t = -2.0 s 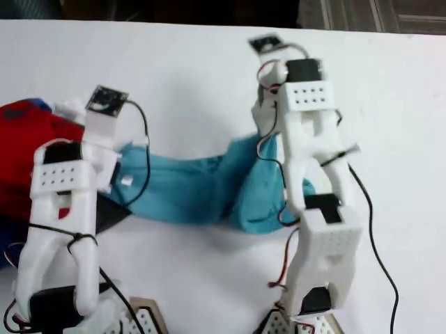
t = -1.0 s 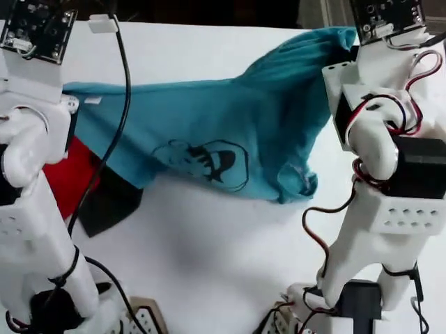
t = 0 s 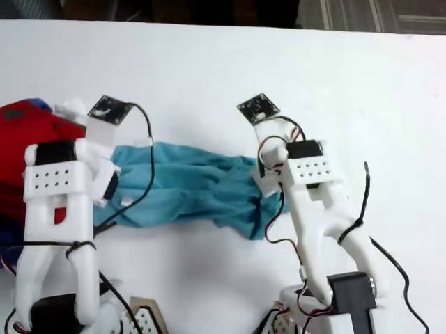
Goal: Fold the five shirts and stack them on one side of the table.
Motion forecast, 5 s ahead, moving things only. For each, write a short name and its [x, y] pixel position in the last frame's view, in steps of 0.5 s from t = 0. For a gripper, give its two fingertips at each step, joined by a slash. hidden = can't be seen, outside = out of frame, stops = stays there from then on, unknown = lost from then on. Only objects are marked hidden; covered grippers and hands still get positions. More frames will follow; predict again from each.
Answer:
teal printed T-shirt: [195, 188] [197, 188] [197, 188] [197, 188] [198, 187] [207, 169] [220, 139] [225, 142] [226, 189] [238, 205] [254, 189]
left gripper: [111, 196]/[106, 194] [111, 196]/[106, 194] [111, 196]/[106, 194] [111, 196]/[106, 194] [111, 196]/[106, 194] [96, 164]/[90, 163] [70, 113]/[63, 111] [40, 114]/[29, 113] [21, 131]/[9, 131] [32, 137]/[21, 137] [72, 129]/[63, 129]
right gripper: [262, 188]/[268, 185] [281, 186]/[289, 183] [277, 170]/[293, 167] [274, 176]/[289, 173] [278, 172]/[285, 170] [301, 134]/[308, 133] [336, 78]/[346, 75] [399, 68]/[413, 69] [433, 122]/[439, 125] [443, 142]/[445, 146] [434, 117]/[441, 120]

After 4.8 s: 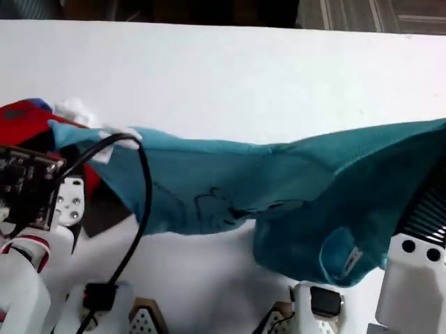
teal printed T-shirt: [254, 195] [254, 180] [246, 150] [243, 134] [240, 153] [238, 159] [237, 169] [236, 182] [236, 184] [233, 184] [232, 184]
left gripper: [56, 132]/[46, 132] [96, 125]/[88, 124] [131, 85]/[124, 83] [142, 56]/[135, 54] [145, 93]/[139, 91] [137, 102]/[131, 99] [135, 118]/[129, 116] [130, 163]/[125, 160] [132, 195]/[128, 191] [136, 195]/[117, 184] [103, 182]/[87, 174]
right gripper: [443, 141]/[445, 145] [421, 81]/[434, 82] [375, 41]/[385, 40] [362, 30]/[369, 30] [337, 63]/[344, 63] [324, 80]/[331, 80] [321, 103]/[328, 103] [323, 157]/[330, 157] [311, 207]/[318, 207] [310, 207]/[323, 208] [318, 191]/[332, 193]

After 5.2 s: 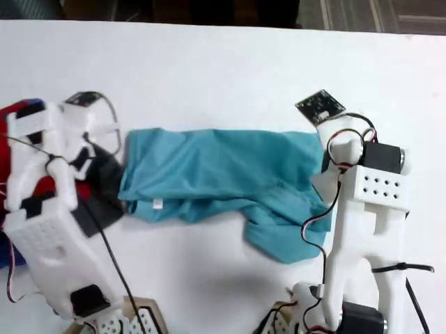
red shirt: [32, 166] hidden hidden hidden [7, 184] stops
dark olive shirt: [94, 186] [26, 175] [28, 175] stops
dark blue shirt: [15, 216] [2, 102] [3, 103] stops
white shirt: [72, 118] [40, 125] stops
left gripper: [89, 177]/[75, 170] [6, 170]/[0, 166] [52, 184]/[44, 180] [99, 198]/[88, 193] [138, 206]/[126, 202] [145, 193]/[136, 190] [149, 182]/[137, 178] [154, 186]/[146, 183] [138, 170]/[132, 168] [132, 177]/[124, 173] [134, 178]/[116, 172]
right gripper: [321, 185]/[336, 186] [321, 185]/[336, 186] [312, 184]/[328, 184] [304, 182]/[319, 182] [297, 183]/[312, 182] [295, 194]/[310, 192] stops

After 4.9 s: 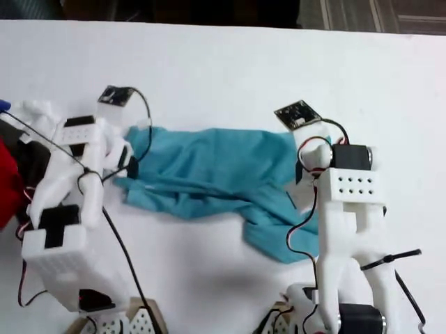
left gripper: [135, 177]/[116, 171] [134, 182]/[116, 175] [133, 187]/[116, 178] [130, 189]/[116, 179] [124, 178]/[113, 171] [118, 168]/[111, 163] [114, 159]/[109, 157] stops
right gripper: [295, 194]/[310, 193] [295, 195]/[310, 194] [295, 197]/[310, 195] [293, 198]/[307, 196] [284, 198]/[298, 195] [274, 199]/[288, 195] [265, 201]/[279, 196] [259, 213]/[272, 207] [255, 224]/[266, 219] [265, 212]/[278, 207] [269, 214]/[279, 211]

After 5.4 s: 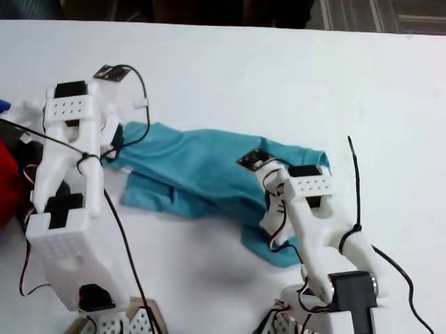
teal printed T-shirt: [226, 185] [222, 171] [219, 157] [218, 150] [228, 172] [230, 193] [216, 192] [209, 169] [211, 174] [212, 178] [211, 181]
left gripper: [111, 161]/[107, 158] [91, 139]/[84, 137] [70, 118]/[62, 116] [49, 104]/[40, 102] [30, 117]/[20, 117] [27, 132]/[17, 132] [72, 137]/[64, 136] [91, 99]/[84, 99] [103, 111]/[97, 110] [109, 125]/[103, 123] [108, 149]/[102, 146]
right gripper: [269, 225]/[275, 222] [309, 177]/[316, 175] [349, 130]/[357, 128] [386, 100]/[396, 99] [413, 142]/[426, 143] [415, 164]/[427, 166] [329, 129]/[338, 127] [301, 97]/[309, 95] [288, 116]/[295, 114] [281, 131]/[288, 129] [283, 154]/[289, 151]

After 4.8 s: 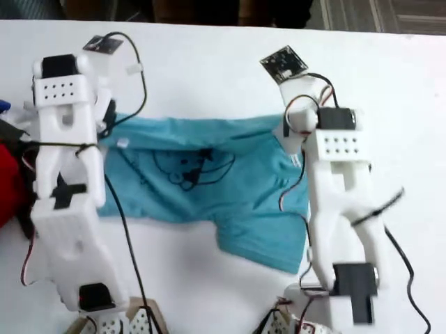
teal printed T-shirt: [211, 179] [211, 185] [210, 190] [211, 193] [212, 193] [211, 193] [210, 194] [208, 195] [205, 195] [206, 194] [206, 189]
left gripper: [107, 136]/[102, 133] [108, 169]/[102, 167] [113, 192]/[108, 189] [116, 199]/[111, 196] [112, 190]/[104, 186] [102, 164]/[88, 159] [106, 185]/[92, 180] [108, 208]/[95, 202] [100, 185]/[89, 179] [123, 151]/[111, 148] [114, 145]/[107, 143]
right gripper: [282, 136]/[289, 134] [283, 180]/[290, 178] [290, 211]/[297, 209] [293, 233]/[300, 231] [288, 233]/[297, 232] [290, 198]/[305, 196] [279, 192]/[294, 190] [267, 193]/[281, 189] [265, 183]/[279, 179] [265, 160]/[278, 157] [275, 150]/[284, 148]

